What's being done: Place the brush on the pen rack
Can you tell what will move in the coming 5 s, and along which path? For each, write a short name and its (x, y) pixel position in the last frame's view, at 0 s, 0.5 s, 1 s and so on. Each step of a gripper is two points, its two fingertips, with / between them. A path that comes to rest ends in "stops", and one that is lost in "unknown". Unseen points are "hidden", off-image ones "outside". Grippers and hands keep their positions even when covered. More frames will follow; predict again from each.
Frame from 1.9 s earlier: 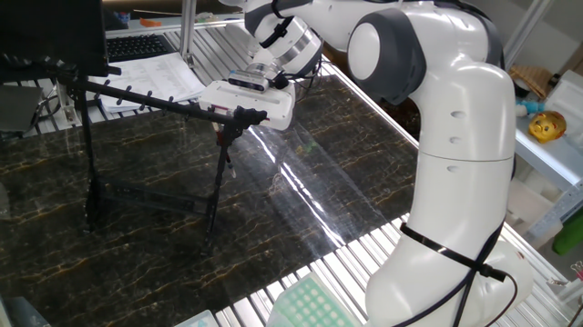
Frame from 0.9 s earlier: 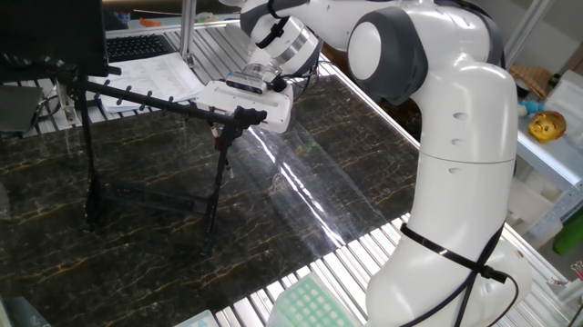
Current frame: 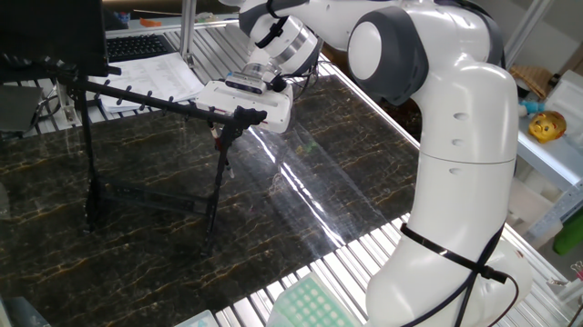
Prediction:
calligraphy brush with red-brown handle: (222, 152) (220, 157) (217, 163) stops
gripper: (221, 151)/(220, 150) (221, 151)/(220, 150) (221, 151)/(220, 150) (240, 156)/(202, 145) (241, 154)/(204, 144) (245, 152)/(206, 145) (249, 147)/(210, 142) (253, 140)/(215, 136) (254, 136)/(216, 130) stops

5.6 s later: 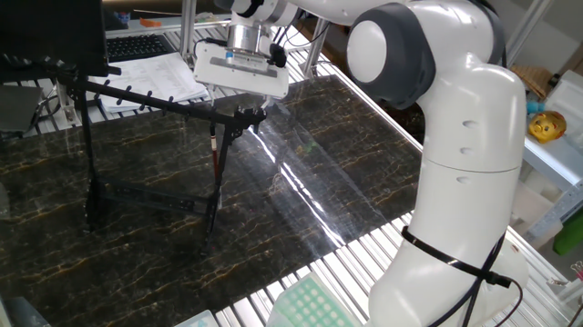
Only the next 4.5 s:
gripper: (253, 134)/(216, 128) (252, 123)/(214, 116) (254, 117)/(216, 111) (255, 115)/(218, 111) (255, 115)/(218, 111) (255, 115)/(218, 111) (243, 104)/(243, 104) stops

